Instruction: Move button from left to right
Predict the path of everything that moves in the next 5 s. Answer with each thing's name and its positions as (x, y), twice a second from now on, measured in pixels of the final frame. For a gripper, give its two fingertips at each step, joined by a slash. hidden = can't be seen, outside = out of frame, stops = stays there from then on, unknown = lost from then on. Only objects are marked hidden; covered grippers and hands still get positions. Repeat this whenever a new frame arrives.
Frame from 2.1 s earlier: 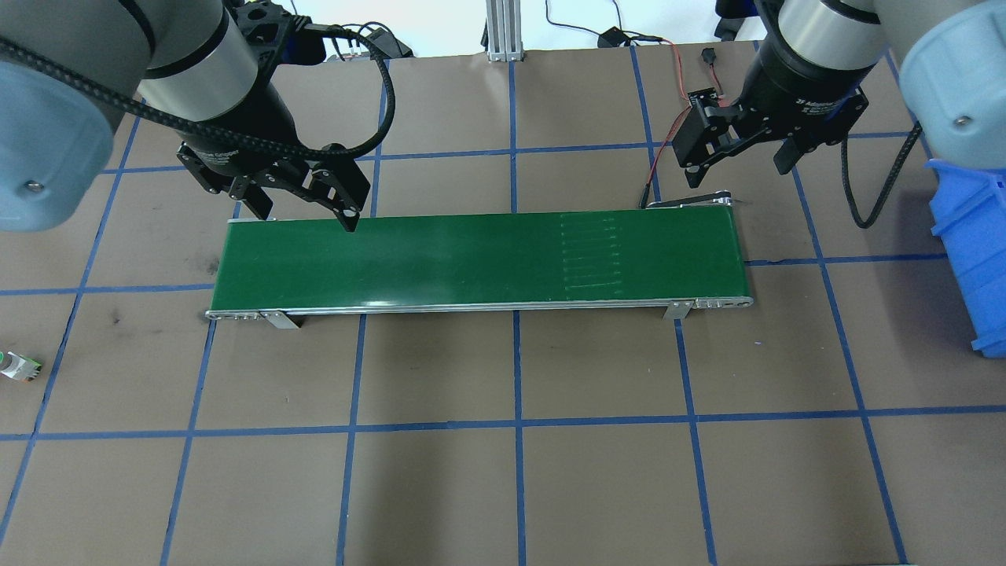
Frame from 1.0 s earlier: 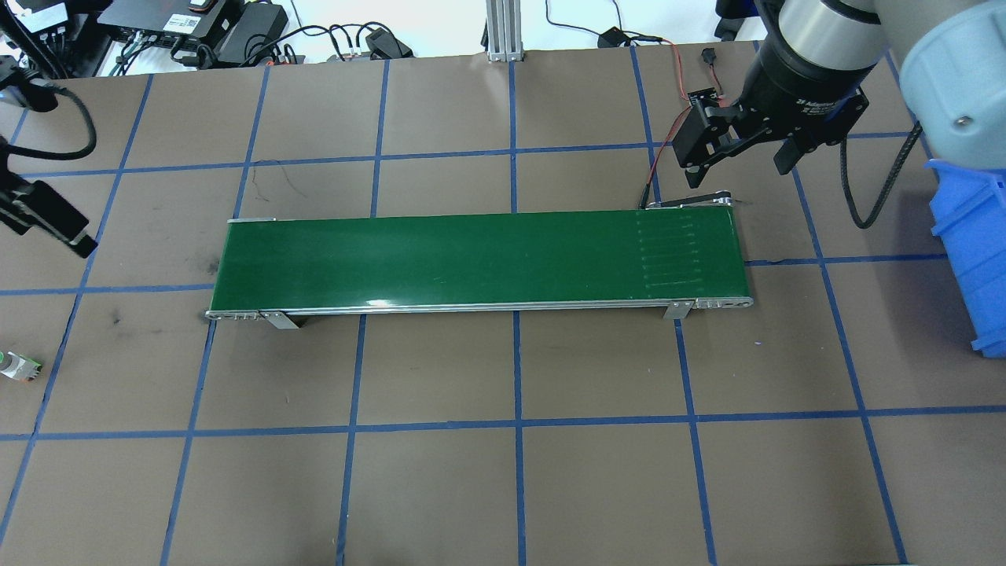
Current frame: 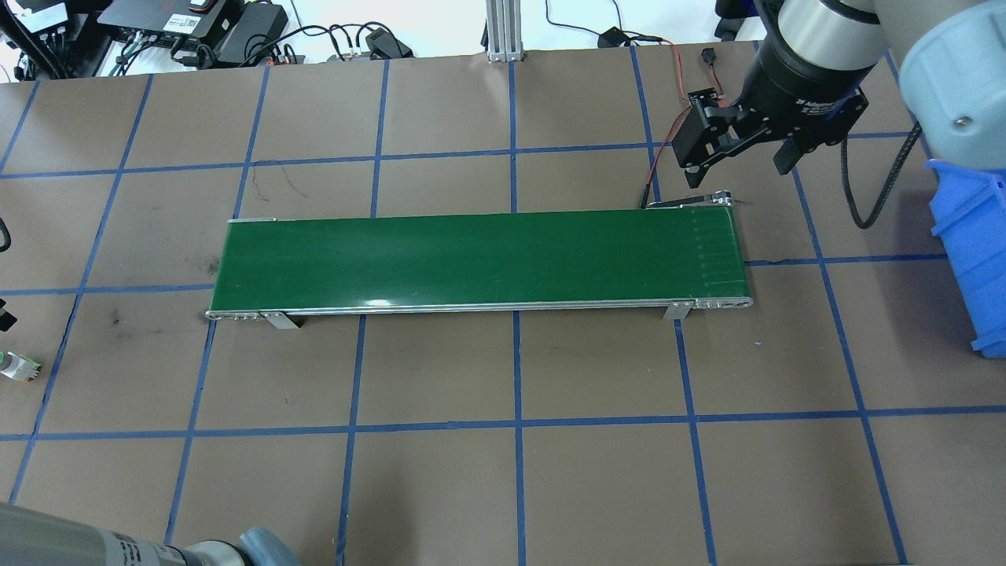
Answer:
green-capped push button: (19, 366) (19, 366) (19, 366) (19, 366) (18, 366) (17, 364) (5, 329) (63, 260) (152, 242) (193, 248) (226, 261)
robot's left gripper: outside/(3, 333) outside/(11, 355) outside/(10, 374) outside/(16, 378) outside outside outside (41, 281)/(41, 281) (158, 256)/(158, 256) (200, 265)/(200, 265) (223, 276)/(223, 276)

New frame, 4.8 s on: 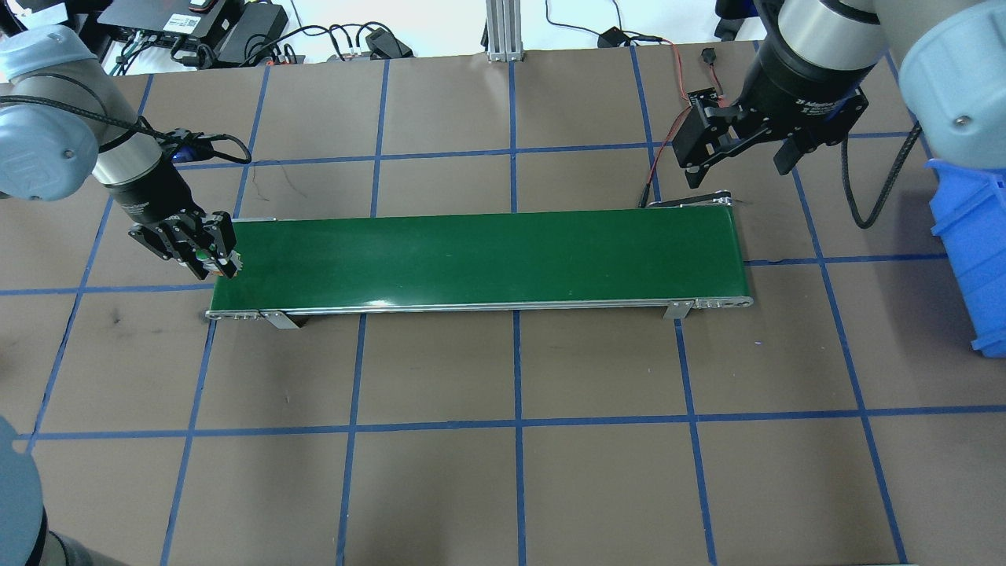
green-capped push button: (219, 258) (240, 265) (252, 264) (299, 261) (336, 259) (371, 258) (409, 257) (446, 256) (483, 255) (517, 253) (553, 253)
robot's left gripper: (217, 275)/(217, 275) (206, 273)/(257, 272) (217, 267)/(274, 267) (215, 247)/(285, 247) (207, 236)/(280, 240) (229, 220)/(301, 227) (247, 206)/(319, 219) stops
robot's right gripper: (693, 181)/(777, 169) (693, 181)/(777, 169) (693, 181)/(777, 169) (693, 180)/(777, 169) (692, 182)/(775, 171) (680, 197)/(759, 192) (664, 219)/(737, 225) (645, 221)/(713, 240) (627, 216)/(691, 238) (617, 207)/(680, 231) (589, 210)/(651, 232)

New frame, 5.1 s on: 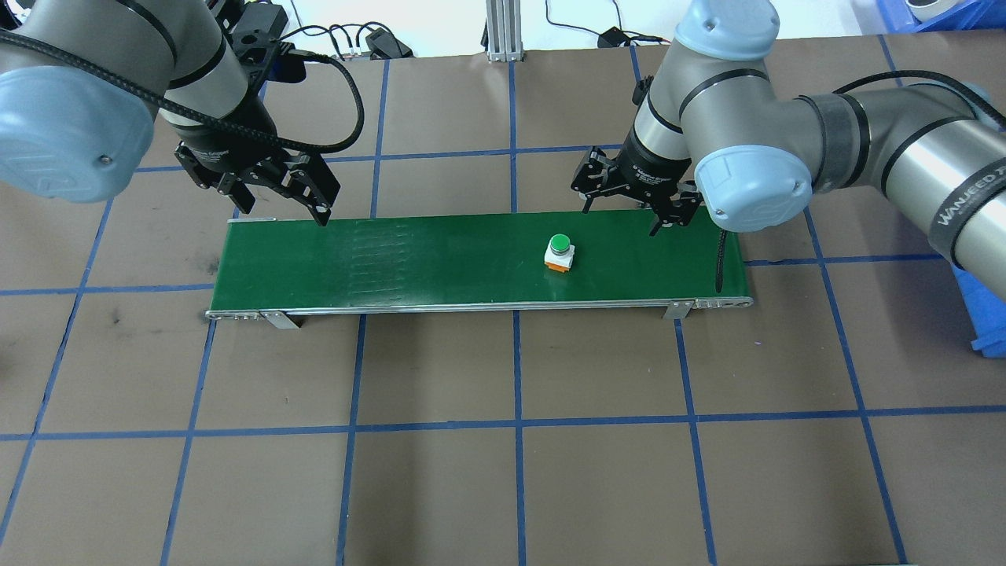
green-capped push button: (560, 253) (585, 252) (615, 251) (661, 248) (704, 239) (876, 181) hidden hidden hidden hidden hidden
robot's right gripper: (588, 210)/(650, 232) (585, 214)/(646, 235) (601, 233)/(647, 245) (654, 258)/(654, 258) (712, 240)/(712, 240) (863, 193)/(863, 193) outside outside outside outside outside

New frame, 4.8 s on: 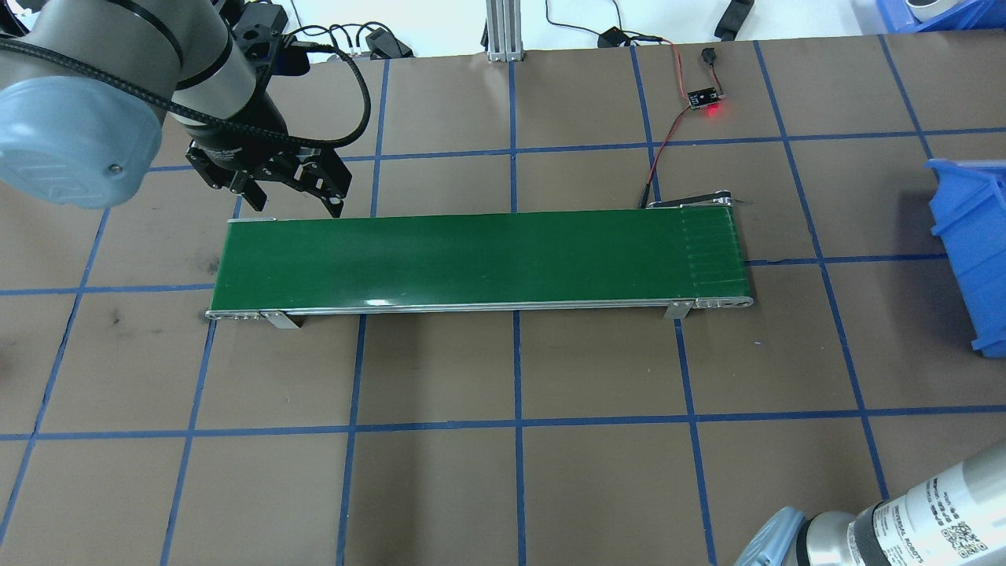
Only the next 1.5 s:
robot's right gripper: outside outside outside (940, 155)/outside

